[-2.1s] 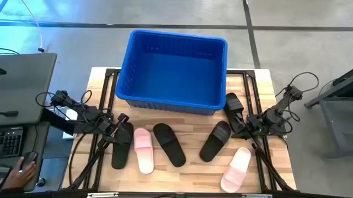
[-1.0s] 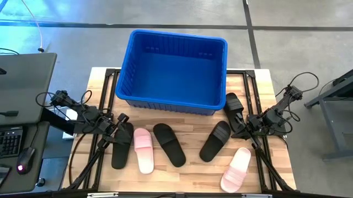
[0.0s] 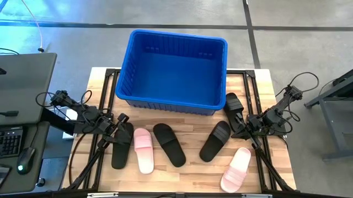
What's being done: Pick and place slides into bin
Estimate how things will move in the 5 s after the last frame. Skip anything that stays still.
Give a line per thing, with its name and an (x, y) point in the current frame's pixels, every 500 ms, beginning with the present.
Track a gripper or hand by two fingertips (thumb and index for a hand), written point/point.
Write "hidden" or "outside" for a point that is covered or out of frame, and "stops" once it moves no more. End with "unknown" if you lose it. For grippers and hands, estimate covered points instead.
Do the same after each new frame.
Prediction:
left gripper: (131, 136)/(125, 145) (131, 136)/(125, 145) (131, 136)/(125, 144) (131, 132)/(125, 142) (131, 132)/(125, 142) (130, 132)/(124, 142) (129, 132)/(122, 142) (130, 134)/(121, 145) (131, 139)/(117, 150) (129, 138)/(117, 147) (127, 137)/(119, 142)

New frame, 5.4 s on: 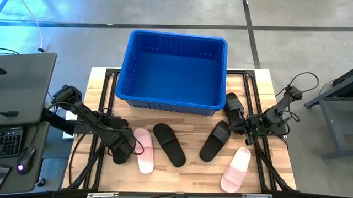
black slide sandal: (122, 141) (122, 157) (133, 123) (144, 76) (147, 63) (147, 68) (148, 72) stops
pink slide sandal: (144, 151) (151, 155) stops
left gripper: (125, 135)/(120, 139) (128, 150)/(123, 153) (136, 117)/(135, 121) (146, 74)/(144, 77) (150, 63)/(145, 65) (150, 68)/(145, 70) (153, 69)/(143, 70) (155, 65)/(140, 65) (155, 63)/(142, 65) stops
right gripper: (233, 121)/(229, 128) (233, 121)/(229, 128) (233, 121)/(229, 127) (232, 121)/(229, 126) (231, 120)/(229, 125) (231, 120)/(229, 125) (231, 120)/(229, 125) (231, 120)/(229, 125) (232, 121)/(230, 126) (225, 126)/(224, 130) (210, 134)/(209, 138)

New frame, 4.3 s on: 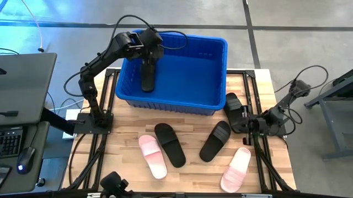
black slide sandal: (215, 141) (215, 141) (215, 141) (215, 141) (217, 138) (217, 137) (212, 139) (206, 142) (200, 145) (199, 106) (193, 64)
left gripper: (156, 64)/(143, 65) (156, 62)/(143, 63) (156, 62)/(143, 63) (156, 62)/(143, 63) (156, 62)/(143, 63) (156, 62)/(143, 63) (156, 62)/(143, 64) (156, 63)/(143, 65) (156, 64)/(143, 65) (155, 66)/(142, 72) (152, 68)/(138, 79)
right gripper: (231, 124)/(230, 128) (216, 129)/(214, 133) (202, 143)/(201, 146) (210, 138)/(207, 149) (214, 132)/(222, 138) (217, 132)/(222, 135) (213, 135)/(217, 136) (207, 138)/(211, 137) (200, 141)/(205, 139) (196, 103)/(201, 101) (189, 62)/(193, 60)

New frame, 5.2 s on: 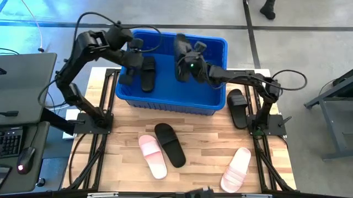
black slide sandal: (182, 58) (170, 64) (168, 71) (164, 73) (180, 78) (195, 91) (203, 99) (205, 98) stops
black slide sandal: (170, 145) (170, 145) (170, 145) (170, 145) (170, 145) (170, 145) (170, 145) (170, 145) (170, 145) (169, 144) (164, 140)
left gripper: (147, 68)/(134, 82) (150, 70)/(138, 84) (151, 73)/(138, 85) (152, 75)/(140, 87) (153, 76)/(140, 89) (160, 102)/(145, 113) (166, 127)/(153, 136) (169, 134)/(159, 145) (171, 139)/(164, 151) (167, 139)/(162, 144) (162, 136)/(158, 139)
right gripper: (179, 58)/(183, 56) (166, 63)/(169, 61) (163, 71)/(166, 68) (159, 73)/(162, 70) (175, 77)/(178, 74) (189, 91)/(192, 88) (197, 101)/(201, 98) (198, 102)/(202, 100) stops
hand on the right: outside (184, 189)/(186, 182) (176, 186)/(179, 178) (172, 196)/(175, 191) outside outside outside outside outside outside outside

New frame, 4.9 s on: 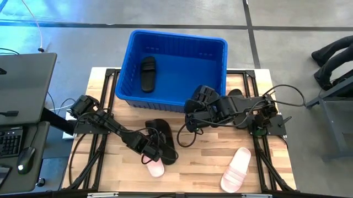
black slide sandal: (164, 141) (163, 136) (161, 130) (162, 87) (172, 71) (172, 73) (172, 78) (172, 83) stops
left gripper: (162, 136)/(158, 140) (161, 132)/(158, 136) (159, 128)/(157, 133) (163, 84)/(159, 87) (173, 73)/(169, 75) (174, 75)/(168, 77) (178, 79)/(167, 81) (179, 77)/(165, 79) (176, 70)/(163, 75) (168, 64)/(155, 74) (155, 61)/(144, 75)
right gripper: (198, 103)/(204, 101) (195, 104)/(207, 102) (192, 105)/(210, 103) (190, 112)/(211, 111) (186, 129)/(202, 120) (185, 127)/(202, 119) (185, 127)/(202, 119) (185, 123)/(200, 115) (189, 111)/(206, 105) (192, 99)/(210, 95) (189, 94)/(205, 89)

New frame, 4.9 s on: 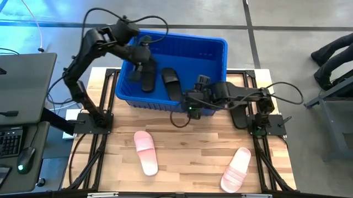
left gripper: (157, 61)/(145, 75) (147, 64)/(141, 73) (149, 62)/(144, 70) (151, 60)/(147, 67) (152, 57)/(149, 64) (152, 57)/(149, 64) (152, 57)/(149, 65) (149, 60)/(146, 68) (149, 60)/(146, 68) (151, 67)/(141, 79) (153, 69)/(140, 81)
right gripper: (186, 93)/(202, 90) (203, 98)/(213, 85) (208, 100)/(217, 88) (213, 102)/(221, 91) (218, 105)/(224, 93) (206, 101)/(210, 87) (194, 97)/(197, 81) (205, 99)/(209, 85) (210, 98)/(215, 82) (224, 107)/(234, 94) (226, 110)/(238, 100)

